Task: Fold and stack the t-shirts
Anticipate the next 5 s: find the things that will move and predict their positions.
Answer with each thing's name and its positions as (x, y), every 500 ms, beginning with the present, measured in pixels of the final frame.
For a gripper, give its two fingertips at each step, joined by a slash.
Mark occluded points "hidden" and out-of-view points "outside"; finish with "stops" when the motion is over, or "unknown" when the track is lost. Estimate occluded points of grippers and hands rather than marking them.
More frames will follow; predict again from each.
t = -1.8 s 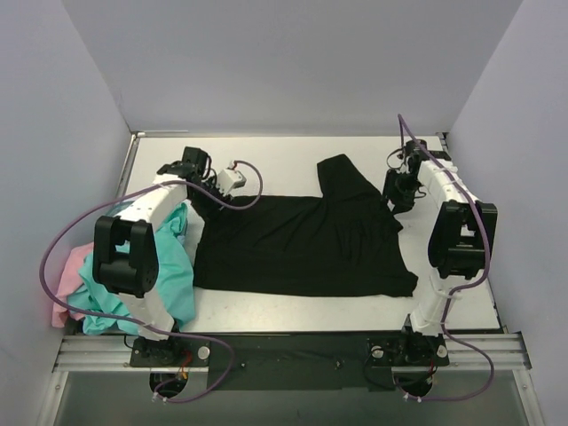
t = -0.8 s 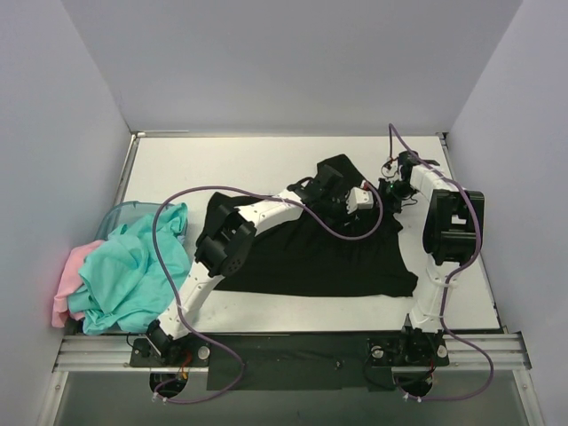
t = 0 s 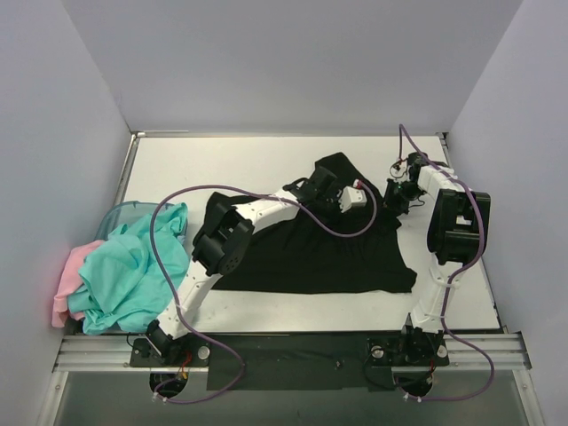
robot's left gripper: (340, 224)/(340, 224) (334, 222)/(334, 225) (339, 214)/(341, 219) (333, 222)/(333, 222) (328, 222)/(328, 222) (328, 222)/(328, 222) (329, 211)/(332, 219) (259, 159)/(268, 166) (213, 172)/(221, 181) (217, 179)/(222, 191) (221, 179)/(224, 192)
robot's right gripper: (377, 218)/(379, 219) (376, 212)/(385, 216) (378, 237)/(380, 238) (379, 243)/(381, 244) (387, 244)/(389, 245) (373, 217)/(375, 218) (376, 202)/(380, 203) (366, 142)/(381, 155) (334, 145)/(345, 159) (338, 157)/(339, 158) (335, 152)/(349, 157)

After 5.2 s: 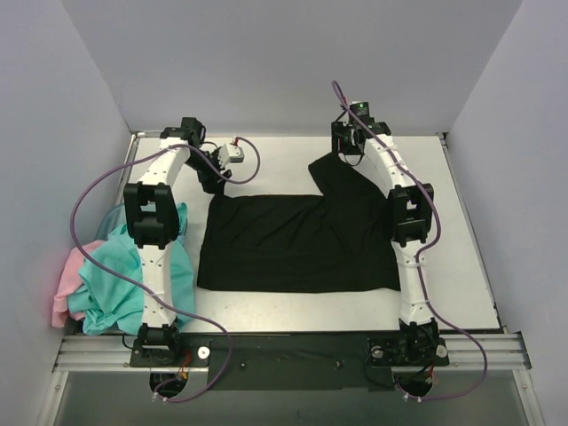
black t-shirt: (311, 238) (311, 238) (311, 238) (309, 239) (304, 244) (300, 254) stops
robot's left gripper: (221, 181)/(224, 194) (221, 181)/(224, 195) (230, 176)/(229, 193) (224, 199)/(224, 199) (211, 200)/(211, 200) (209, 238)/(209, 238) (202, 228)/(209, 232) (203, 241)/(203, 241) (202, 225)/(202, 225) (200, 243)/(200, 243) (203, 212)/(211, 218)
robot's right gripper: (335, 154)/(351, 153) (361, 178)/(365, 177) (360, 182)/(362, 181) (366, 173)/(368, 173) (375, 200)/(377, 200) (374, 253)/(376, 253) (377, 253)/(379, 253) (383, 253)/(385, 253) (386, 244)/(388, 244) (386, 263)/(388, 264) (390, 248)/(400, 253)

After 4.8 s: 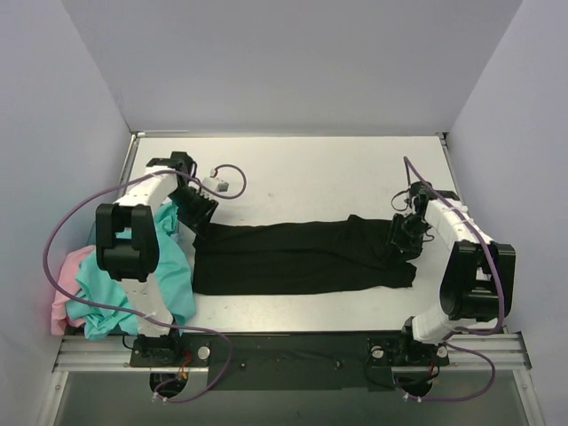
black t-shirt: (302, 256) (302, 256) (302, 256) (302, 256) (302, 256) (302, 256) (302, 256) (304, 250) (310, 236) (311, 231) (310, 236)
robot's left gripper: (199, 232)/(206, 237) (284, 203)/(288, 209) (335, 230)/(341, 237) (339, 238)/(340, 239) (342, 241)/(342, 241) (334, 249)/(334, 249) (320, 215)/(322, 218) (217, 228)/(217, 228) (215, 237)/(217, 238) (219, 227)/(227, 232) (221, 253)/(221, 253)
robot's right gripper: (387, 256)/(398, 261) (385, 245)/(392, 249) (383, 253)/(388, 257) (380, 256)/(387, 259) (384, 257)/(386, 257) (384, 264)/(386, 265) (390, 235)/(392, 236) (381, 238)/(383, 239) (378, 185)/(380, 187) (409, 188)/(421, 195) (408, 200)/(410, 202)

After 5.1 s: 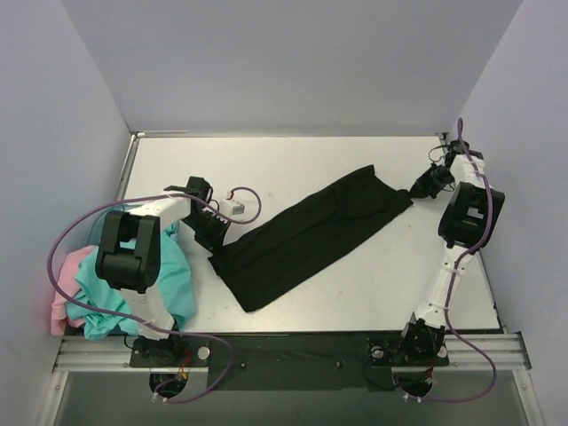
black t-shirt: (310, 237) (315, 230) (315, 230) (316, 228) (328, 216) (334, 211) (334, 211) (335, 214) (334, 223) stops
robot's left gripper: (221, 255)/(221, 255) (240, 269)/(242, 271) (222, 256)/(227, 260) (226, 264)/(230, 271) (235, 261)/(235, 272) (262, 265)/(259, 284) (274, 258)/(268, 278) (284, 280)/(284, 280) (290, 298)/(288, 301) (284, 285)/(275, 298) (292, 289)/(292, 289)
robot's right gripper: (407, 195)/(408, 197) (380, 153)/(385, 164) (404, 156)/(418, 173) (387, 174)/(395, 188) (383, 154)/(383, 155) (388, 127)/(388, 150) (376, 188)/(391, 210) (337, 278)/(356, 289) (349, 300)/(352, 301) (349, 307)/(360, 313) (348, 309)/(350, 310)

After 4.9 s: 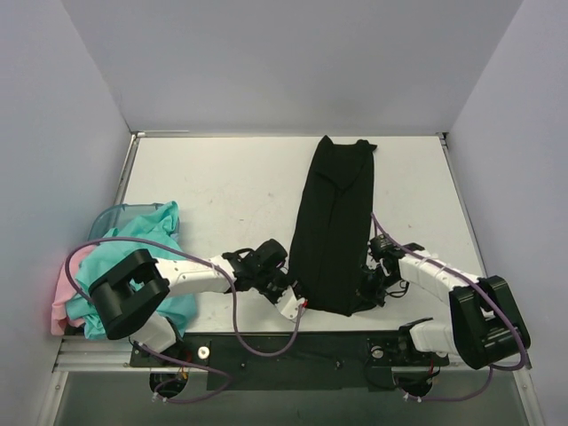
black t-shirt: (334, 228) (337, 208) (337, 197) (338, 195) (338, 194) (338, 194) (340, 193) (340, 193) (339, 195) (332, 216) (311, 250)
robot's left gripper: (293, 290)/(290, 295) (311, 235)/(311, 235) (311, 195)/(311, 195) (315, 189)/(315, 189) (313, 166)/(317, 177) (306, 197)/(306, 205) (307, 222)/(302, 234) (303, 228)/(300, 236) (299, 229)/(299, 229) (288, 244)/(288, 244) (266, 273)/(266, 273)
robot's right gripper: (348, 310)/(351, 311) (355, 256)/(357, 257) (361, 211)/(363, 213) (364, 204)/(366, 206) (375, 182)/(384, 189) (348, 204)/(350, 205) (357, 187)/(359, 189) (367, 231)/(379, 241) (369, 244)/(370, 246) (365, 263)/(367, 264) (358, 292)/(360, 292)

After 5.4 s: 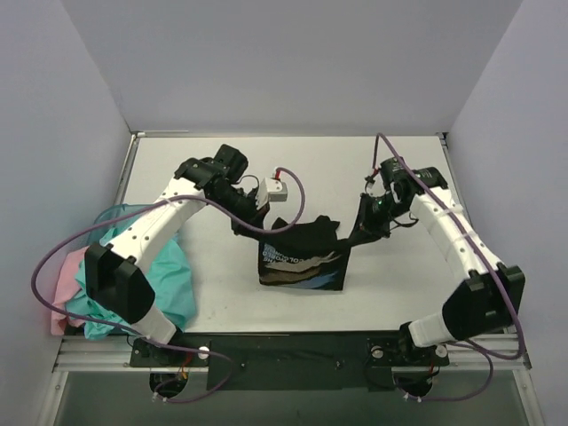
black t-shirt: (304, 253) (306, 237) (306, 230) (306, 230) (303, 226) (301, 224) (301, 225) (301, 226) (301, 226) (308, 226) (313, 225)
robot's left gripper: (264, 239)/(264, 239) (271, 202)/(271, 202) (270, 198)/(270, 198) (267, 170)/(268, 170) (277, 227)/(277, 227) (279, 210)/(279, 210) (271, 244)/(271, 244) (266, 235)/(269, 236) (262, 231)/(269, 232) (267, 239)/(274, 239) (242, 216)/(254, 217)
robot's right gripper: (348, 243)/(350, 244) (347, 207)/(349, 208) (340, 196)/(345, 199) (354, 188)/(356, 189) (332, 217)/(333, 218) (336, 204)/(338, 204) (317, 256)/(318, 257) (340, 238)/(349, 244) (330, 230)/(339, 237) (334, 232)/(336, 233) (353, 234)/(355, 235)

